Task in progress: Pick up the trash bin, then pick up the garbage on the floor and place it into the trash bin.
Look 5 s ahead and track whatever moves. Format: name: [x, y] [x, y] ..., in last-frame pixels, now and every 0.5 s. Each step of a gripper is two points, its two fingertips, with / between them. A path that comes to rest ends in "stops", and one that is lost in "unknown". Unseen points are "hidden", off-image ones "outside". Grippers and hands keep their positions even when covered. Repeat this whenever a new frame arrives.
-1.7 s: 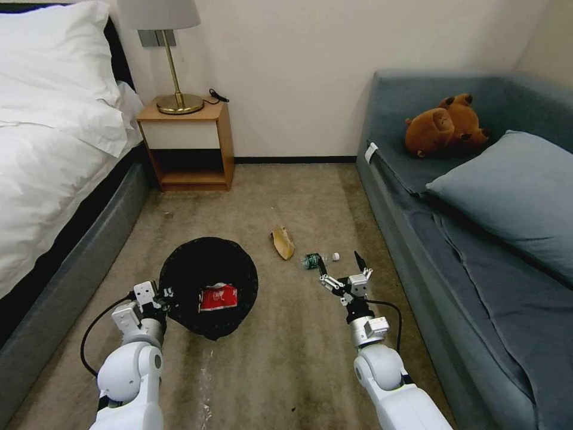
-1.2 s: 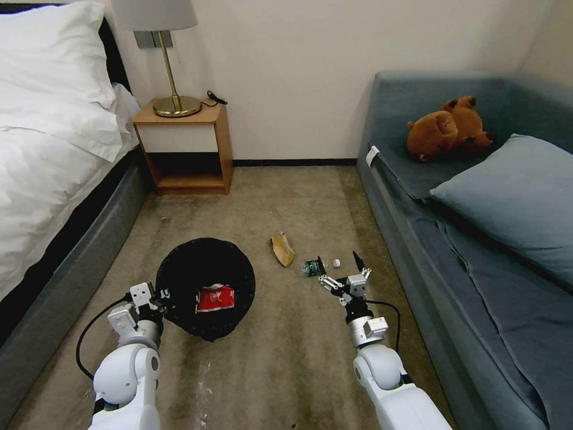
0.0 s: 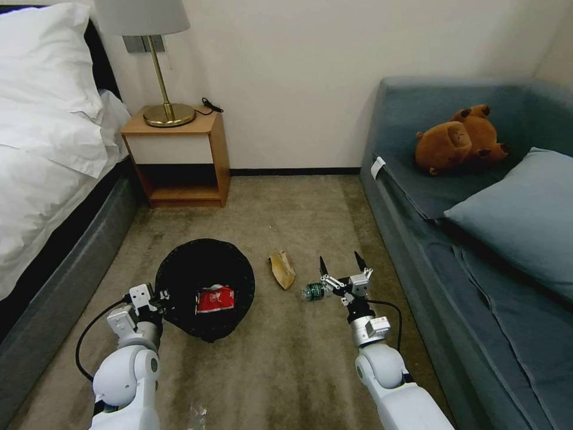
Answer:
plastic bottle with green label: [321, 290] [322, 302] [324, 316] [328, 335] [330, 351] stops
crumpled brown paper bag: [282, 270] [283, 280] [283, 291] [285, 307] [285, 320] stops
robot's right gripper: [354, 254]/[321, 260] [356, 250]/[323, 254] [357, 249]/[324, 254] [359, 250]/[326, 254] [358, 250]/[324, 256] [357, 238]/[322, 246] [357, 237]/[322, 245] [341, 239]/[314, 263] [327, 286]/[325, 321] [318, 327]/[327, 363] [322, 337]/[327, 372]

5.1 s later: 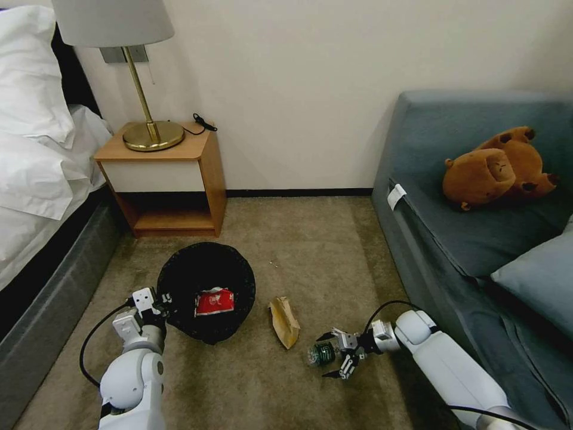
plastic bottle with green label: [330, 353] [332, 353] [339, 358] [348, 364] [357, 371] stops
robot's right gripper: [320, 340]/[325, 375] [319, 346]/[325, 381] [322, 348]/[327, 383] [322, 357]/[324, 375] [323, 364]/[323, 364] [318, 345]/[318, 345] [327, 329]/[327, 338] [337, 313]/[328, 338] [345, 325]/[331, 353] [351, 344]/[342, 375] [351, 352]/[343, 384]

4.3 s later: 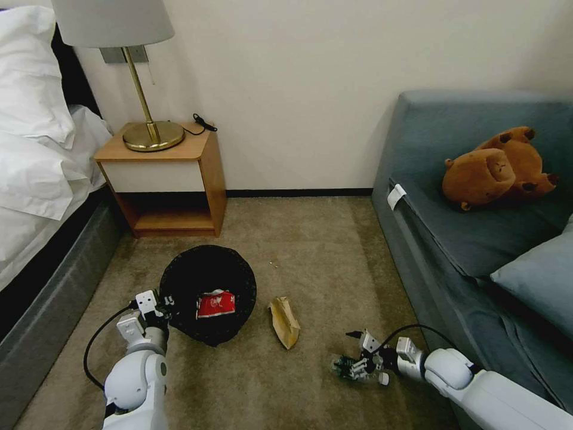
plastic bottle with green label: [357, 371] [357, 371] [357, 371] [357, 371] [357, 374] [356, 368] [329, 305] [292, 251] [225, 243] [204, 261] [205, 275]
robot's right gripper: [348, 335]/[336, 364] [351, 350]/[343, 382] [354, 356]/[347, 388] [354, 361]/[347, 392] [352, 368]/[349, 382] [351, 366]/[349, 374] [333, 290]/[329, 296] [293, 243]/[286, 248] [222, 239]/[214, 245] [202, 256]/[194, 262] [205, 256]/[186, 272]

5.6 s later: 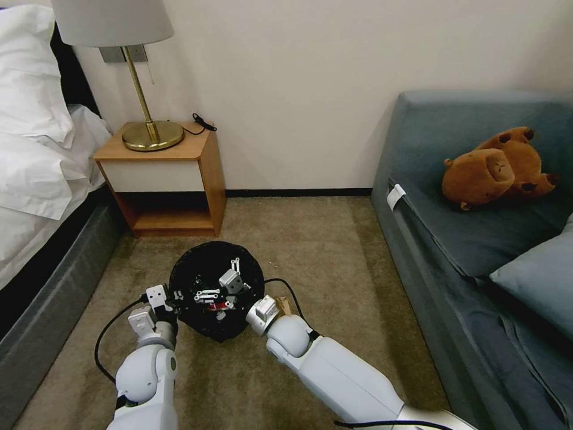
trash bin with black liner: [217, 290] [214, 290] [211, 287] [210, 284] [209, 282] [208, 283] stops
crumpled brown paper bag: [285, 322] [285, 322] [285, 322] [285, 322] [285, 322] [285, 322] [285, 322] [283, 322] [285, 323] [289, 319] [291, 302]
robot's left gripper: [177, 286]/[178, 285] [174, 287]/[175, 287] [172, 284]/[173, 284] [171, 279]/[171, 279] [169, 279]/[169, 279] [169, 280]/[169, 280] [166, 282]/[167, 282] stops
robot's right gripper: [216, 254]/[186, 280] [238, 223]/[205, 242] [287, 221]/[255, 233] [303, 256]/[273, 266] [300, 288]/[273, 300] [300, 297]/[274, 311] [305, 299]/[280, 313] [301, 300]/[277, 314] [297, 306]/[279, 317] [291, 306]/[286, 309] [290, 305]/[290, 305]

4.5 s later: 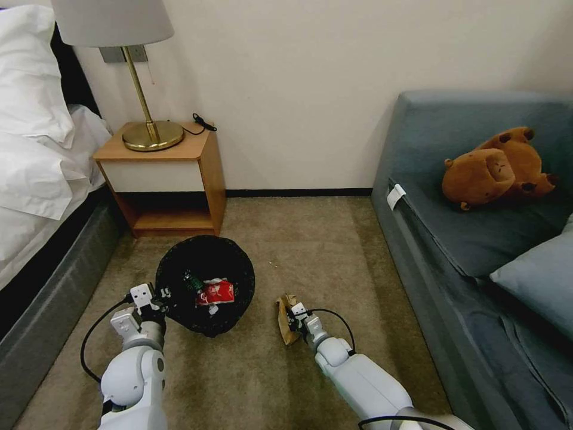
trash bin with black liner: [205, 285] [206, 286] [207, 288] [208, 288] [209, 288] [211, 288] stops
plastic bottle with green label: [198, 288] [199, 289] [200, 290] [201, 291] [202, 292] [204, 293] [206, 293] [208, 293] [209, 293] hidden hidden
crumpled brown paper bag: [289, 319] [291, 302] [294, 286] [272, 260] [250, 235] [231, 218] [227, 236] [223, 253] [220, 269] [220, 280] [219, 284]
robot's left gripper: [165, 283]/[166, 282] [165, 283]/[166, 283] [167, 285]/[167, 284] [171, 286]/[171, 285] stops
robot's right gripper: [291, 306]/[286, 309] [290, 305]/[290, 305] [291, 280]/[291, 280] [294, 238]/[294, 238] [274, 213]/[274, 213] [222, 209]/[222, 209] [208, 239]/[208, 239] [212, 255]/[212, 255] [228, 256]/[213, 268] [252, 231]/[219, 250] [329, 210]/[293, 216]

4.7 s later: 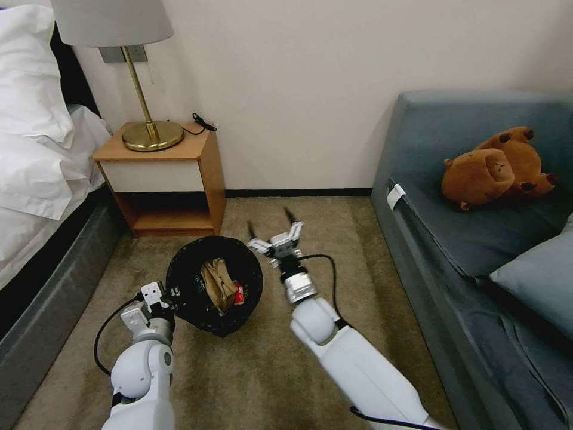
trash bin with black liner: [214, 285] [213, 285] [213, 286] [212, 287] [212, 286] [210, 283] [201, 275] [195, 263] [184, 266] [189, 271] [189, 271]
crumpled brown paper bag: [219, 285] [219, 284] [218, 285] [217, 286] [217, 285] [217, 283] [210, 279] [205, 267] [192, 269] stops
robot's left gripper: [175, 284]/[176, 283] [174, 283]/[174, 283] [175, 284]/[175, 284] [175, 285]/[175, 284] [173, 285]/[174, 284] [174, 283]/[174, 282] [165, 285]/[165, 285] [164, 281]/[164, 280] [154, 285]/[155, 285] [157, 289]/[162, 280] [150, 298]/[166, 274]
robot's right gripper: [283, 210]/[248, 224] [345, 219]/[309, 223] [358, 239]/[325, 242] stops

